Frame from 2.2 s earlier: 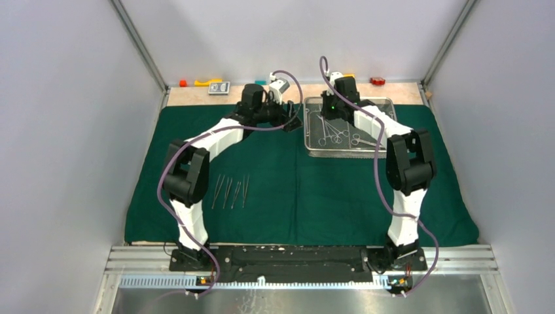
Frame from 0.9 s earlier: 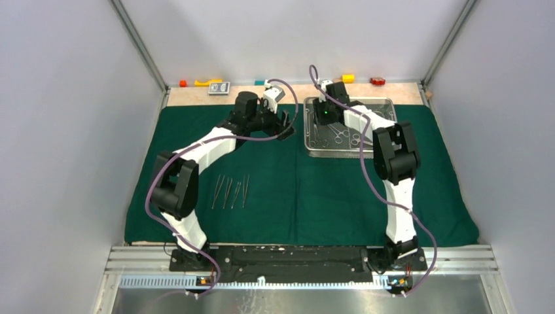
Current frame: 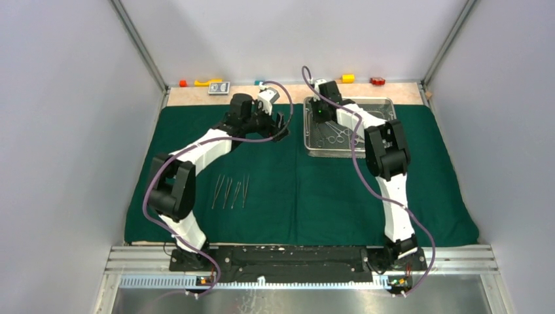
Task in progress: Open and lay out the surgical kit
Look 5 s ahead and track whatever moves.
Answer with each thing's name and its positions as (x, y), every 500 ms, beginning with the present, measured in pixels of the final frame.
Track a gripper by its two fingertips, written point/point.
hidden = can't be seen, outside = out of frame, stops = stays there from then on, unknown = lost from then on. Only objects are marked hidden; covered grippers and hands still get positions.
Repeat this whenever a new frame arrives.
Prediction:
robot's left gripper: (275, 124)/(290, 133) (277, 125)/(290, 134) (283, 119)/(295, 126) (288, 119)/(300, 124) (281, 121)/(294, 130) (279, 124)/(292, 132) (278, 123)/(291, 132) (279, 124)/(292, 133) (290, 119)/(301, 125) (297, 122)/(308, 126) (286, 121)/(299, 131)
robot's right gripper: (314, 119)/(314, 119) (315, 118)/(315, 118) (318, 108)/(318, 108) (315, 111)/(319, 110) (319, 120)/(324, 118) (323, 120)/(329, 118) (326, 119)/(326, 119) (327, 119)/(327, 119) (329, 113)/(329, 113) (324, 117)/(329, 115) (339, 129)/(350, 123)

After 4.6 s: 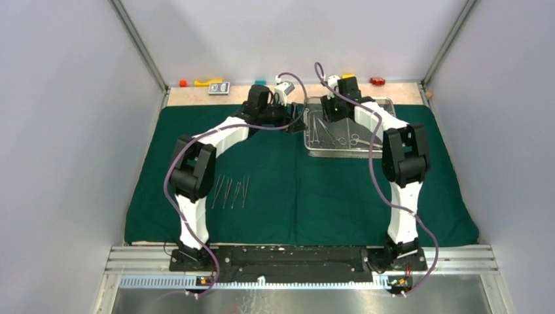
steel surgical scissors: (367, 142) (367, 142) (367, 142) (367, 142) (367, 142) (366, 141) (364, 143) (362, 142) (363, 139) (359, 135) (351, 130)
robot's left gripper: (296, 122)/(307, 127) (285, 121)/(297, 131) (283, 126)/(295, 137) stops
robot's right gripper: (324, 118)/(330, 116) (344, 129)/(355, 123) (358, 143)/(368, 134) (363, 146)/(369, 140) (366, 145)/(367, 144) (364, 138)/(364, 138) (361, 142)/(366, 137) (370, 149)/(376, 143) (373, 144)/(373, 144) (370, 143)/(370, 143) (367, 138)/(367, 138)

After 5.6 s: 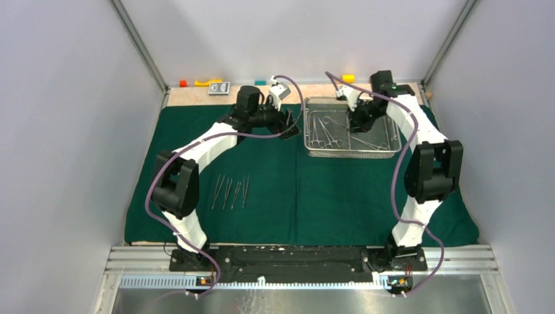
steel surgical scissors: (341, 125) (326, 130) (310, 134) (306, 135) (300, 135) (290, 132) (280, 128) (281, 129) (282, 133) (280, 145) (276, 160)
robot's left gripper: (290, 121)/(301, 132) (295, 128)/(304, 132) (301, 137)/(305, 137) (303, 136)/(305, 135) (301, 136)/(301, 136) (275, 129)/(275, 129) (275, 129)/(275, 129) (275, 129)/(275, 129) (275, 132)/(276, 134) (268, 113)/(281, 133) (289, 144)/(294, 163)
robot's right gripper: (350, 131)/(350, 131) (324, 143)/(324, 143) (322, 142)/(322, 141) (321, 142)/(321, 142) (319, 142)/(320, 140) (309, 123)/(321, 114) (301, 129)/(303, 125) (298, 131)/(298, 131) (299, 133)/(299, 133) (299, 146)/(299, 146) (293, 153)/(293, 153)

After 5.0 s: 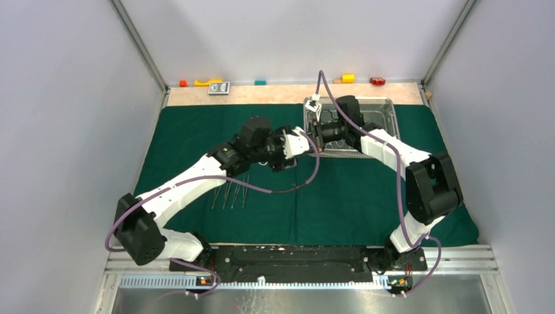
steel surgical scissors: (276, 160) hidden hidden hidden hidden hidden (272, 186) (274, 189) stops
robot's left gripper: (289, 143)/(294, 162) (284, 143)/(288, 157) (284, 148)/(286, 155) (286, 154)/(286, 156) (282, 163)/(283, 165) (280, 176)/(282, 176) (276, 181)/(278, 181) (275, 186)/(276, 185) stops
robot's right gripper: (293, 153)/(293, 153) (292, 154)/(292, 154) (292, 153)/(292, 153) (293, 154)/(293, 154) (300, 148)/(303, 144) (314, 135)/(320, 130) stops

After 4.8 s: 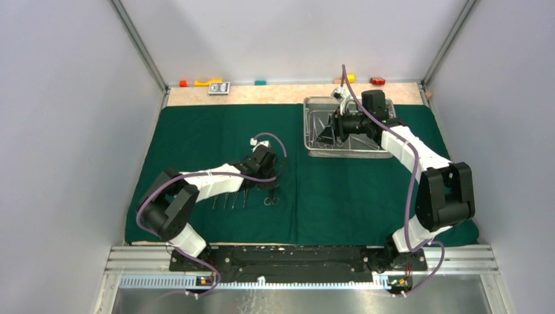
robot's left gripper: (275, 185)/(277, 185) (274, 187)/(276, 187) (272, 188)/(273, 188) (274, 183)/(276, 183) (275, 183)/(278, 183) (274, 186)/(277, 186) (274, 186)/(278, 186) (274, 186)/(278, 186) (269, 176)/(278, 175) (248, 143)/(269, 143) (240, 138)/(262, 138)
robot's right gripper: (315, 139)/(321, 134) (316, 139)/(321, 134) (315, 140)/(321, 135) (315, 140)/(321, 136) (315, 140)/(321, 136) (315, 141)/(321, 136) (316, 141)/(321, 137) (316, 141)/(322, 136) (332, 123)/(342, 116) (331, 129)/(340, 124) (321, 121)/(330, 116)

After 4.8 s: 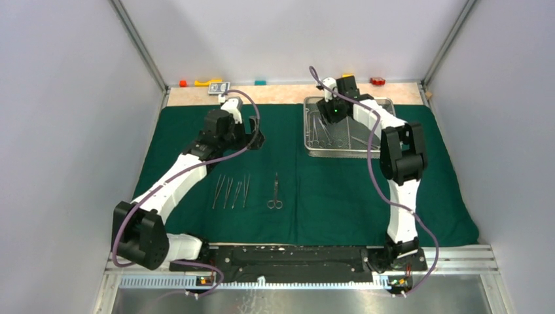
slim ring-handled forceps: (330, 134) (330, 134) (331, 134) (336, 133) (339, 133) (341, 133) (343, 132) (340, 126) (338, 129) stops
robot's left gripper: (242, 139)/(264, 139) (239, 138)/(261, 137) (239, 137)/(260, 137) (235, 136)/(258, 136) (236, 136)/(258, 136) (237, 136)/(259, 136) (236, 127)/(259, 128) (246, 131)/(267, 133) (259, 129)/(278, 131) stops
robot's right gripper: (323, 122)/(332, 116) (320, 124)/(327, 119) (322, 122)/(323, 121) (325, 121)/(325, 121) (330, 119)/(330, 118) (330, 119)/(332, 118) (332, 118)/(332, 118) (333, 108)/(333, 108) (334, 107)/(334, 107) (330, 118)/(334, 117) (330, 120)/(333, 119)

